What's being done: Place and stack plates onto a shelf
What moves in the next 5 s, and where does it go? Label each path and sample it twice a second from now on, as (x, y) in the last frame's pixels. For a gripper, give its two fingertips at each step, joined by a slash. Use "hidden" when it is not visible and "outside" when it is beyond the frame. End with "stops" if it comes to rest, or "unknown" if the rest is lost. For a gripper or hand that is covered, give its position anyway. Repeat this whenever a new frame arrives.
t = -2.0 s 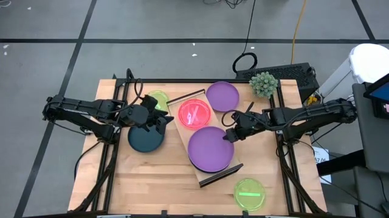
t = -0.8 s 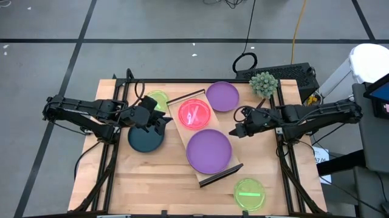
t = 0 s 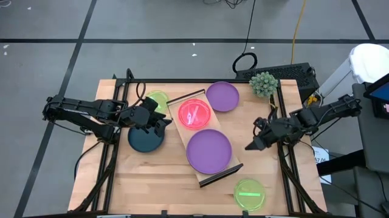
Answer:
translucent green plate: (250, 194) (250, 194) (250, 194) (250, 194) (250, 194) (250, 193) (248, 192) (243, 196) (241, 202) (240, 202) (229, 185)
robot's right gripper: (245, 149)/(247, 148) (256, 161)/(258, 159) (258, 169)/(261, 166) (256, 184)/(260, 180) (257, 183)/(261, 180) (257, 184)/(259, 181) (258, 183)/(258, 183) (256, 189)/(256, 189) (255, 196)/(255, 196) (258, 197)/(258, 197) (247, 182)/(247, 182)

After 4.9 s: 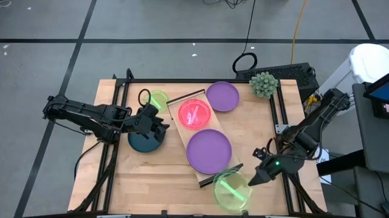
translucent green plate: (232, 190) (216, 164) (208, 127) (207, 108) (197, 93) (190, 98) (194, 108) (195, 109) (196, 111) (195, 113) (194, 114)
robot's right gripper: (250, 185)/(250, 185) (235, 163)/(235, 163) (224, 128)/(224, 128) (223, 111)/(223, 111) (212, 98)/(212, 98) (204, 103)/(204, 103) (209, 110)/(209, 110) stops

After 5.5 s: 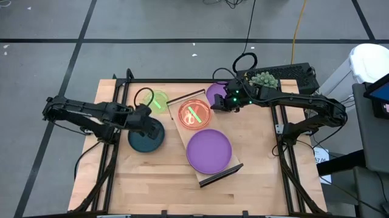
dark teal plate: (146, 135) (146, 135) (146, 135) (146, 135) (146, 135) (146, 135) (148, 134) (150, 133) (147, 137) (148, 142) (156, 138)
robot's left gripper: (150, 124)/(157, 128) (142, 123)/(149, 126) (137, 120)/(144, 123) (134, 114)/(141, 118) (135, 117)/(141, 121) (136, 118)/(141, 123) (138, 121)/(141, 123) (139, 122)/(139, 122) (133, 126)/(133, 126) (133, 134)/(133, 134) (142, 133)/(142, 133)
robot's right gripper: (211, 108)/(213, 108) (216, 104)/(218, 105) (226, 102)/(227, 102) (227, 102)/(228, 102) (227, 103)/(228, 103) (227, 103)/(228, 103) (227, 103)/(228, 103) (227, 103)/(228, 103) (227, 103)/(228, 103) (227, 102)/(229, 102) (228, 106)/(228, 106)

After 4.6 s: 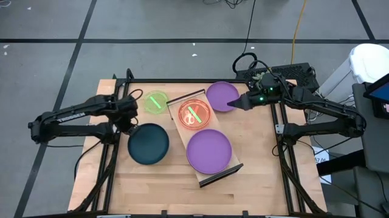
dark teal plate: (148, 144) (158, 137) (167, 127) (178, 127) (190, 128) (207, 140) (212, 145) (211, 149) stops
robot's left gripper: (134, 135)/(134, 135) (143, 131)/(143, 131) (150, 122)/(150, 122) (163, 122)/(163, 122) (171, 128)/(171, 128) (186, 139)/(186, 139) (191, 144)/(192, 144) (190, 147)/(191, 147) stops
robot's right gripper: (227, 104)/(228, 103) (228, 106)/(228, 106) (228, 106)/(228, 106) (229, 106)/(229, 106) (232, 106)/(232, 106) (234, 106)/(234, 106) (239, 106)/(239, 106) stops

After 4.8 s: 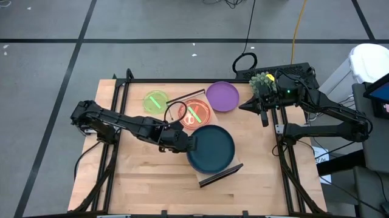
robot's left gripper: (189, 149)/(190, 149) (187, 149)/(191, 149) (187, 148)/(190, 148) (185, 150)/(188, 150) (195, 144)/(197, 146) (196, 133)/(198, 136) (195, 135)/(196, 136) (200, 136)/(201, 137) (196, 122)/(197, 123) (182, 97)/(182, 98) (151, 82)/(153, 82)

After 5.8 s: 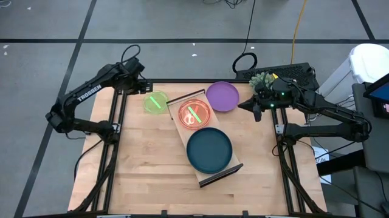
small purple plate: (222, 97) (222, 97) (222, 97) (222, 97) (222, 97) (222, 97) (222, 98) (223, 98) (230, 91) (233, 86) (235, 85)
robot's left gripper: (139, 93)/(145, 92) (138, 96)/(144, 96) (140, 97)/(146, 98) (144, 101)/(150, 101) (147, 105)/(153, 105) (149, 108)/(155, 109) (149, 109)/(155, 110) stops
robot's right gripper: (238, 106)/(238, 106) (237, 104)/(237, 104) (231, 99)/(231, 99) (232, 100)/(235, 101) (231, 103)/(236, 104) (232, 106)/(237, 107) (234, 108)/(235, 108) (236, 103)/(236, 103) (244, 97)/(244, 97) (247, 93)/(247, 93) (247, 94)/(247, 94)

